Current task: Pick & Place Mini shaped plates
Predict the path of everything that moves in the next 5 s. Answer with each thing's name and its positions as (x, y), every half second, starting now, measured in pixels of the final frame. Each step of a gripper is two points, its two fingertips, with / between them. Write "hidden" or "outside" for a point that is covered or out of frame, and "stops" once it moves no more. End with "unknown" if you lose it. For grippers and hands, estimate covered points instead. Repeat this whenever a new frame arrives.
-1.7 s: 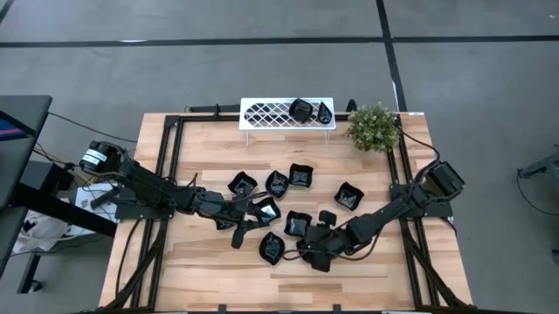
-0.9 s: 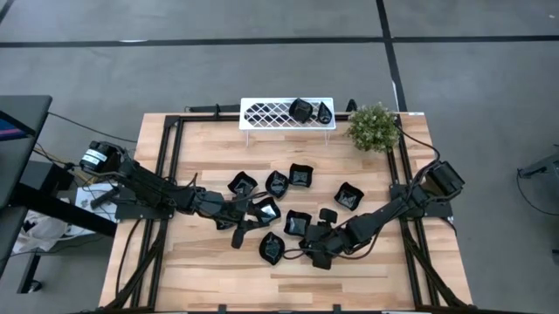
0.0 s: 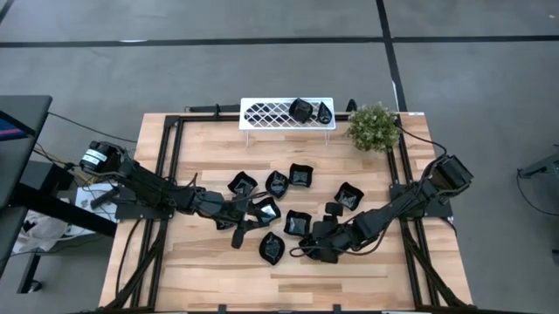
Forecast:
black square mini plate: (313, 247) (313, 247) (314, 247) (315, 250) (322, 247) (326, 245) (328, 244) stops
robot's right gripper: (316, 236)/(317, 227) (316, 238)/(317, 229) (314, 240)/(314, 231) (317, 245)/(317, 238) (323, 242)/(323, 238) (329, 233)/(330, 230) (332, 236)/(333, 232) (328, 232)/(329, 223) (323, 240)/(321, 228) stops

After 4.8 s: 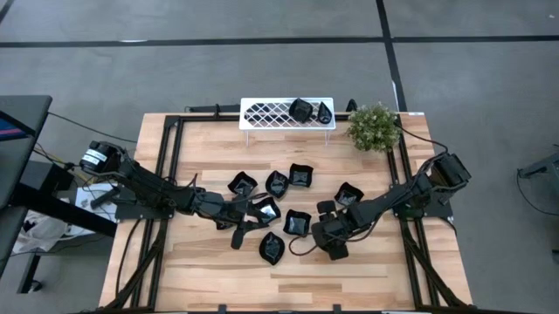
black square mini plate: (330, 242) (331, 241) (332, 240) (332, 240) (332, 240) (328, 234) (314, 197) (300, 129) (299, 108) stops
robot's right gripper: (322, 239)/(320, 230) (322, 241)/(319, 232) (323, 239)/(320, 232) (324, 237)/(322, 231) (324, 233)/(323, 229) (322, 229)/(322, 229) (312, 191)/(312, 191) (300, 117)/(300, 117) (305, 93)/(305, 93) stops

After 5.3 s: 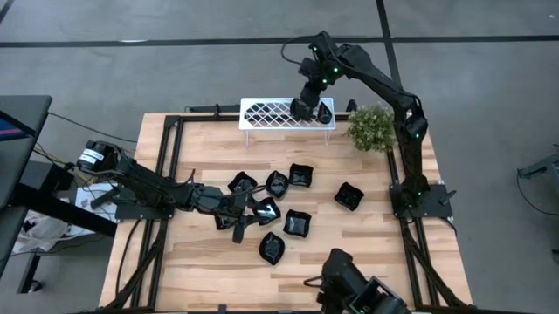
black square mini plate: (227, 217) (227, 217) (227, 217) (227, 217) (227, 217) (227, 217) (227, 218) (229, 220) (233, 216) (239, 173) (249, 144)
robot's left gripper: (271, 211)/(270, 218) (268, 215)/(267, 223) (242, 214)/(243, 221) (220, 203)/(223, 207) (215, 206)/(219, 210) (216, 210)/(220, 215) (218, 212)/(220, 214) (220, 214)/(221, 214) (224, 212)/(225, 212) (227, 162)/(227, 162) (238, 140)/(238, 140)
robot's right gripper: (302, 95)/(303, 92) (306, 118)/(307, 115) (329, 167)/(329, 164) (325, 204)/(325, 200) (321, 214)/(321, 210) (320, 215)/(320, 211) (321, 215)/(320, 211) (321, 215)/(321, 211) (320, 215)/(320, 211) (308, 190)/(309, 186) (308, 164)/(310, 160)

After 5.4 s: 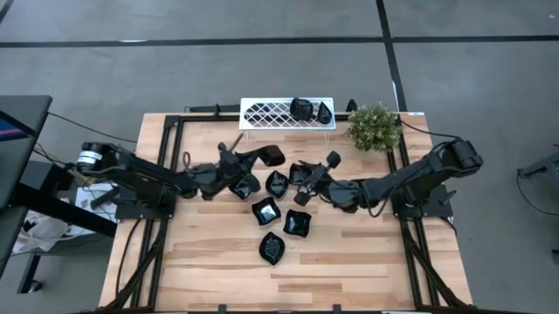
black square mini plate: (272, 156) (274, 158) (274, 158) (274, 158) (275, 157) (276, 158) (277, 158) (283, 154) (295, 143) (299, 121) (300, 107)
robot's left gripper: (261, 151)/(261, 151) (263, 153)/(263, 153) (263, 153)/(263, 153) (263, 153)/(263, 153) (264, 153)/(264, 153) (266, 155)/(266, 155) (266, 154)/(267, 156) (264, 153)/(268, 157) (252, 151)/(255, 156) (244, 173)/(244, 179) (243, 175)/(244, 180)
robot's right gripper: (296, 167)/(298, 163) (292, 172)/(297, 166) (283, 166)/(292, 154) (283, 158)/(291, 148) (282, 156)/(286, 151) (283, 154)/(284, 153) (284, 153)/(284, 153) (285, 152)/(285, 152) (300, 139)/(300, 139) (313, 113)/(313, 113) (296, 99)/(296, 99)

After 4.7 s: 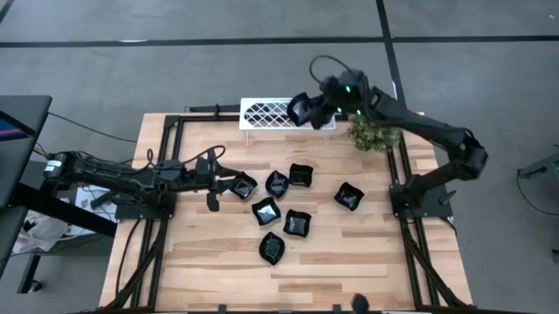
robot's left gripper: (242, 173)/(242, 179) (244, 175)/(244, 180) (243, 171)/(244, 176) (243, 171)/(244, 176) (246, 176)/(246, 181) (264, 199)/(264, 205) (265, 194)/(265, 199) (257, 208)/(258, 214) stops
robot's right gripper: (305, 101)/(305, 101) (303, 97)/(303, 97) (305, 99)/(306, 98) (305, 100)/(307, 97) (304, 95)/(306, 92) (309, 148)/(309, 144) (307, 181)/(308, 177) (285, 173)/(285, 169) (278, 167)/(278, 164) (278, 172)/(278, 169) (279, 177)/(279, 171)

